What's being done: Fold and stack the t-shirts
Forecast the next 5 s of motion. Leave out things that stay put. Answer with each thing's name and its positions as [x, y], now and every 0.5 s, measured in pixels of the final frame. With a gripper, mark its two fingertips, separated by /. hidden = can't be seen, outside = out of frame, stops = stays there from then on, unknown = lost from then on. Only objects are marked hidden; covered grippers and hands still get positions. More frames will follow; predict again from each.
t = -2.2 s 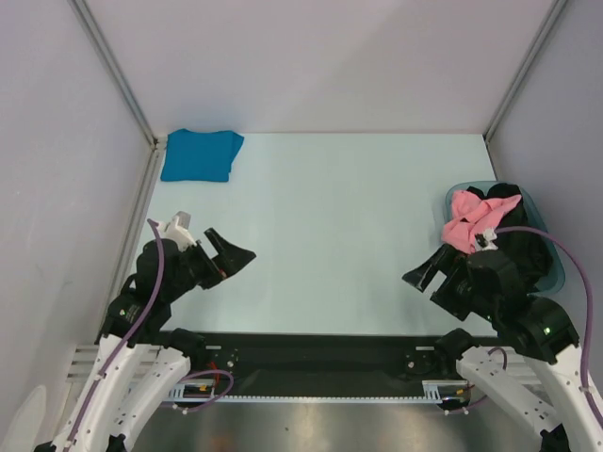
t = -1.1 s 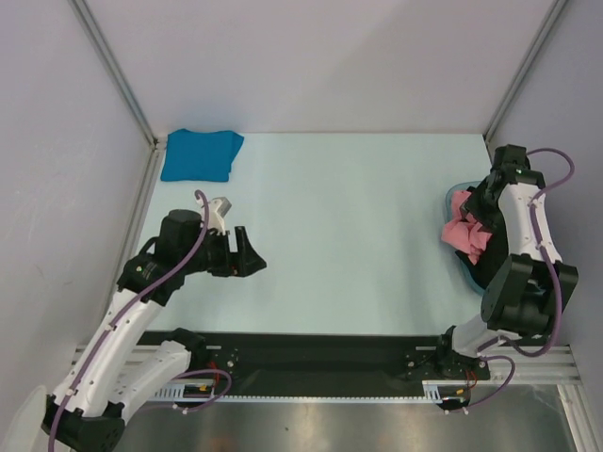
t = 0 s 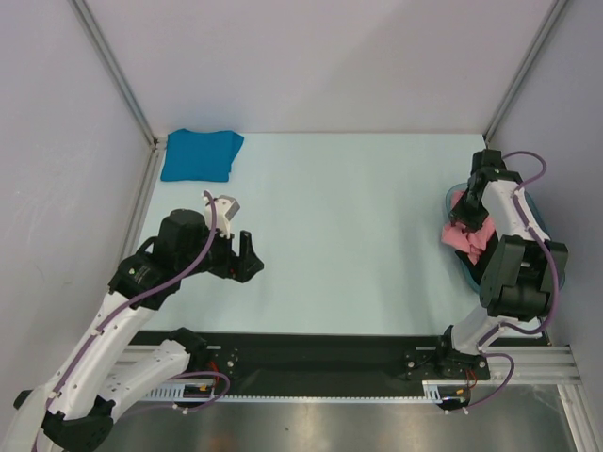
pink t-shirt: [474, 222] [495, 197] [517, 145] [429, 178] [343, 227] [345, 231] [345, 231] [345, 231] [344, 229] [334, 221] [312, 208]
robot's left gripper: [237, 255]/[263, 264] [237, 256]/[262, 266] [231, 248]/[257, 258] [200, 230]/[230, 236] [214, 241]/[241, 246] [278, 258]/[298, 260] [310, 257]/[331, 259] [312, 254]/[331, 254] [315, 244]/[315, 244] [290, 209]/[290, 209] [229, 168]/[229, 168]
robot's right gripper: [456, 226]/[463, 230] [505, 186]/[505, 186] outside [386, 78]/[386, 78] [337, 167]/[359, 174] [374, 249]/[391, 255] [408, 252]/[424, 262] [406, 247]/[421, 255] [408, 250]/[426, 259] [408, 248]/[408, 248] [418, 216]/[418, 216]

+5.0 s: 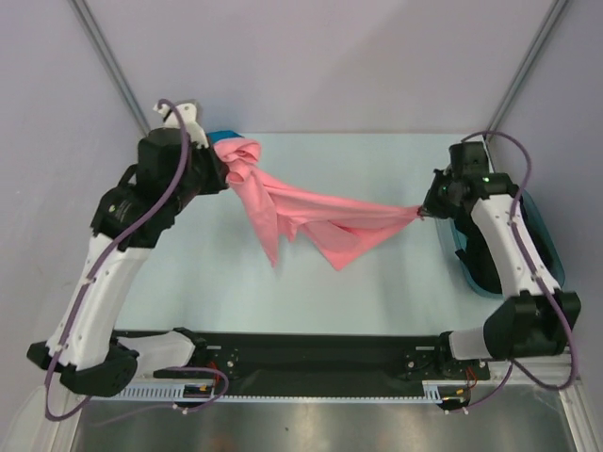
pink t-shirt: [310, 207] [289, 223] [308, 244] [326, 264] [327, 263] [332, 261] [317, 238] [317, 238] [317, 238] [317, 238] [312, 241]
robot's left gripper: [225, 167]/[225, 167] [188, 210]/[188, 210] [203, 235]/[237, 228] [232, 285]/[258, 283] [263, 312]/[285, 308] [303, 245]/[303, 245] [289, 161]/[315, 160] [231, 252]/[248, 252] [242, 256]/[250, 256] [243, 255]/[243, 255] [214, 246]/[214, 246]
robot's right gripper: [421, 213]/[421, 213] [426, 243]/[426, 243] [388, 188]/[394, 191] [371, 271]/[389, 273] [377, 300]/[394, 305] [378, 300]/[395, 306] [375, 295]/[392, 301] [369, 299]/[385, 304] [365, 300]/[381, 305] [365, 311]/[382, 315] [369, 315]/[383, 318]

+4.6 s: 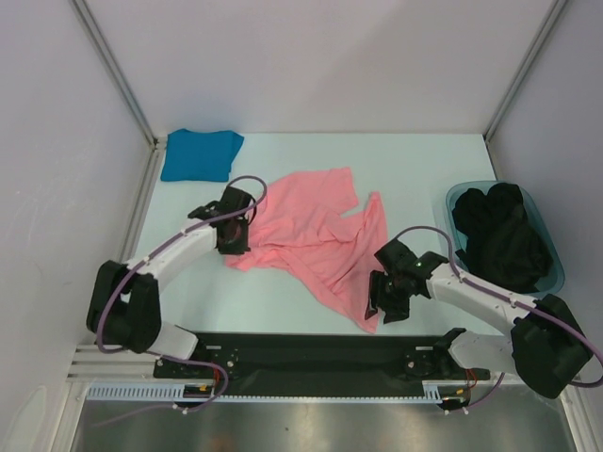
pink t-shirt: [317, 238] [311, 242] [308, 248] [307, 255] [307, 259] [307, 263] [307, 266] [304, 267] stops
robot's left gripper: [239, 252]/[239, 252] [199, 250]/[199, 250] [178, 261]/[178, 261] [182, 273]/[199, 268] [219, 228]/[243, 223] [243, 200]/[270, 199] [245, 212]/[264, 211] [243, 222]/[243, 222] [213, 239]/[226, 235] [212, 195]/[230, 188] [231, 194]/[249, 189]
robot's right gripper: [366, 317]/[383, 321] [366, 307]/[380, 311] [367, 311]/[381, 314] [370, 315]/[376, 317] [388, 326]/[388, 326] [383, 250]/[403, 260] [385, 207]/[402, 214] [389, 212]/[405, 219] [389, 210]/[402, 216] [405, 239]/[406, 240] [407, 216]/[408, 216]

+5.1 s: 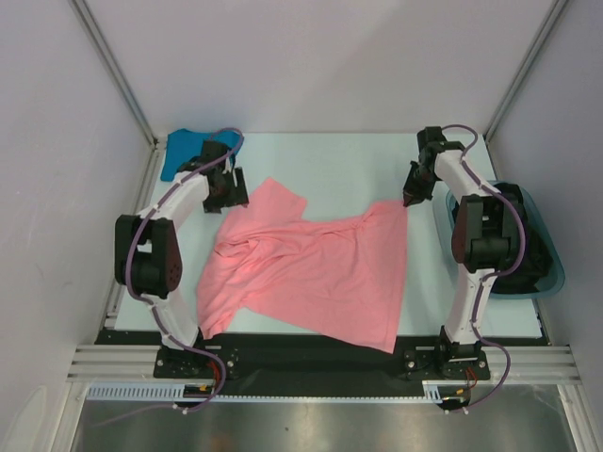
pink t-shirt: [302, 267] [308, 257] [312, 236] [312, 229] stops
robot's left gripper: [222, 211]/[245, 206] [230, 245]/[238, 243] [247, 175]/[247, 175] [222, 191]/[244, 184] [196, 261]/[208, 253] [198, 267]/[207, 260] [194, 269]/[203, 261] [197, 265]/[200, 262] stops
robot's right gripper: [406, 205]/[407, 205] [407, 198]/[408, 198] [407, 168]/[407, 168] [409, 161]/[421, 167] [378, 216]/[391, 219] [381, 234]/[394, 237] [382, 235]/[395, 239] [383, 236]/[395, 239] [388, 262]/[401, 266] [399, 280]/[410, 285] [396, 287]/[406, 293]

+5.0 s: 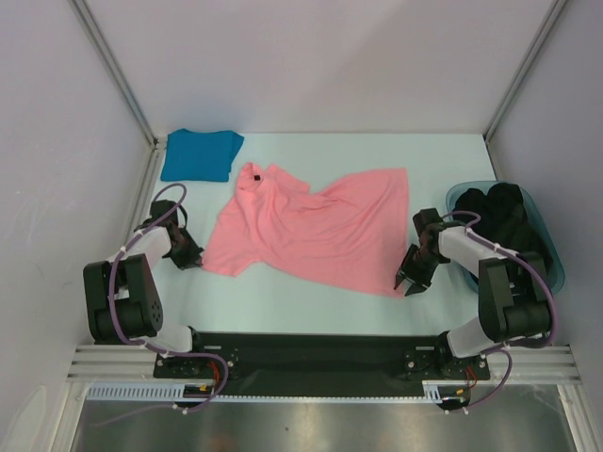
pink t-shirt: [312, 229] [312, 229] [312, 229] [312, 229] [311, 220] [302, 200] [279, 190] [254, 221] [265, 269] [305, 276] [317, 259]
robot's left gripper: [200, 264]/[200, 264] [200, 264]/[200, 264] [200, 264]/[200, 264] [201, 264]/[201, 264] [192, 240]/[192, 240] [169, 185]/[169, 185] [112, 112]/[112, 112] [3, 131]/[3, 131] [22, 129]/[22, 129] [224, 173]/[224, 173] [247, 134]/[247, 134]
robot's right gripper: [396, 287]/[406, 293] [397, 290]/[404, 295] [397, 292]/[405, 297] [400, 295]/[400, 295] [411, 256]/[411, 256] [421, 213]/[421, 213] [454, 154]/[454, 154] [495, 165]/[495, 165] [482, 181]/[482, 181] [412, 191]/[412, 191] [404, 179]/[404, 179]

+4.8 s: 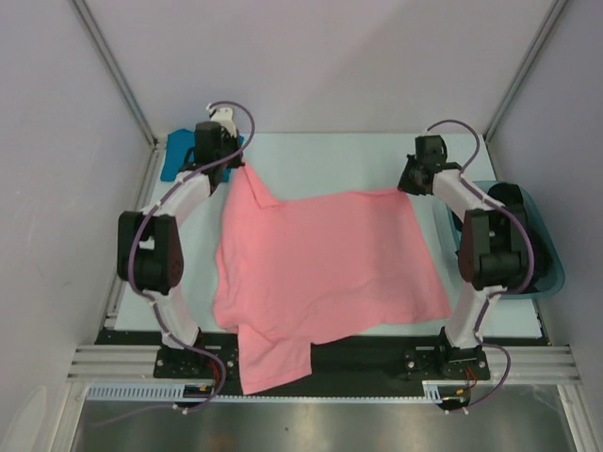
pink t-shirt: [318, 267] [316, 249] [320, 243] [322, 242] [323, 248] [324, 255] stops
robot's left gripper: [242, 153]/[242, 153] [246, 136]/[246, 136] [243, 145]/[243, 145] [248, 154]/[248, 154] [240, 179]/[240, 179] [238, 198]/[238, 198] [237, 214]/[237, 214] [237, 215]/[237, 215] [230, 229]/[246, 225] [223, 211]/[233, 207] [224, 207]/[229, 205]
robot's right gripper: [402, 189]/[402, 189] [408, 169]/[408, 169] [416, 157]/[416, 157] [413, 167]/[413, 167] [418, 177]/[418, 177] [424, 181]/[424, 181] [423, 197]/[423, 197] [427, 197]/[427, 197] [425, 204]/[429, 206] [415, 177]/[425, 182] [406, 177]/[415, 183]

